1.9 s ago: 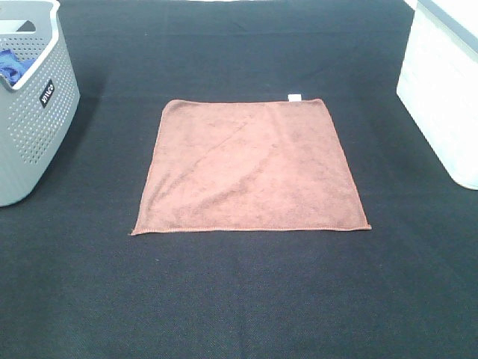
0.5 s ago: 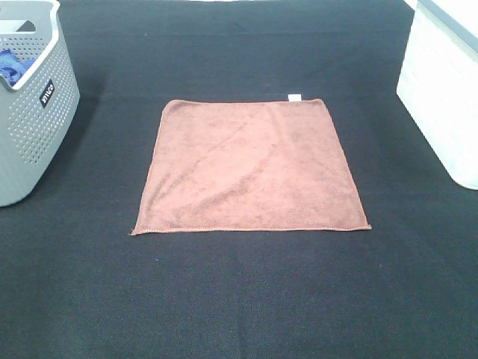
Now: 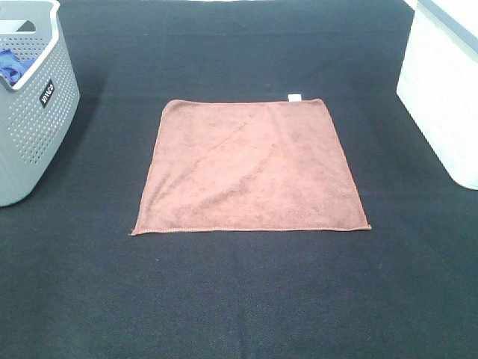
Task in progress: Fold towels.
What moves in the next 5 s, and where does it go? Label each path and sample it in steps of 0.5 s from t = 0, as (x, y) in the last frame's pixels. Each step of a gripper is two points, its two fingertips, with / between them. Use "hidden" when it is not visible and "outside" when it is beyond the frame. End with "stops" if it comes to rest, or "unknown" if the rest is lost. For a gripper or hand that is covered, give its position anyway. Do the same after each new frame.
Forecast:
left gripper: outside outside outside outside outside outside outside (113, 205)/(78, 229) (131, 202)/(100, 224) (153, 203)/(132, 219) (175, 204)/(165, 214)
right gripper: outside outside outside outside outside outside outside (345, 191)/(390, 206) (351, 185)/(389, 201) (343, 187)/(375, 200) (332, 190)/(358, 200)

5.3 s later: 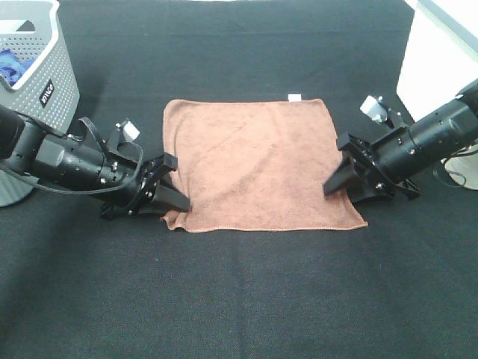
salmon-pink towel: (255, 167) (251, 172) (244, 198) (241, 198) (240, 174) (240, 155) (239, 151) (240, 155) (240, 155) (235, 151) (219, 141)
left gripper: (190, 205)/(187, 210) (172, 216)/(169, 222) (147, 254)/(143, 259) (142, 241)/(138, 246) (149, 177)/(146, 182) (157, 132)/(154, 137) (167, 126)/(164, 132) (178, 121)/(145, 134) (179, 134)/(144, 147) (169, 133)/(142, 144) (142, 102)/(135, 108)
right gripper: (325, 191)/(347, 200) (338, 209)/(340, 214) (348, 244)/(351, 249) (353, 228)/(356, 232) (347, 164)/(351, 168) (337, 125)/(340, 130) (329, 128)/(333, 132) (325, 122)/(369, 126) (333, 131)/(381, 135) (339, 137)/(388, 142) (339, 137)/(388, 142)

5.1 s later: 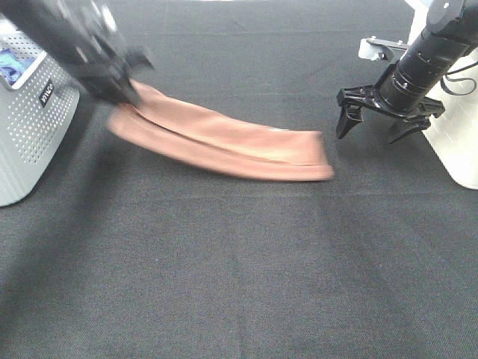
salmon-pink towel: (217, 139) (216, 143) (246, 154) (247, 155) (248, 156) stops
left gripper: (139, 98)/(134, 103) (177, 82)/(172, 86) (272, 121)/(267, 126) (251, 102)/(238, 111) (231, 82)/(209, 96) (214, 65)/(185, 82) (211, 55)/(182, 72) (209, 46)/(179, 63) outside outside outside
right gripper: (339, 137)/(388, 142) (339, 137)/(388, 142) (339, 137)/(388, 142) (297, 132)/(338, 147) (255, 127)/(288, 153) (228, 122)/(255, 154) (261, 112)/(294, 140) (293, 103)/(332, 125) (328, 83)/(375, 101) (383, 96)/(421, 81) (428, 133)/(448, 79)

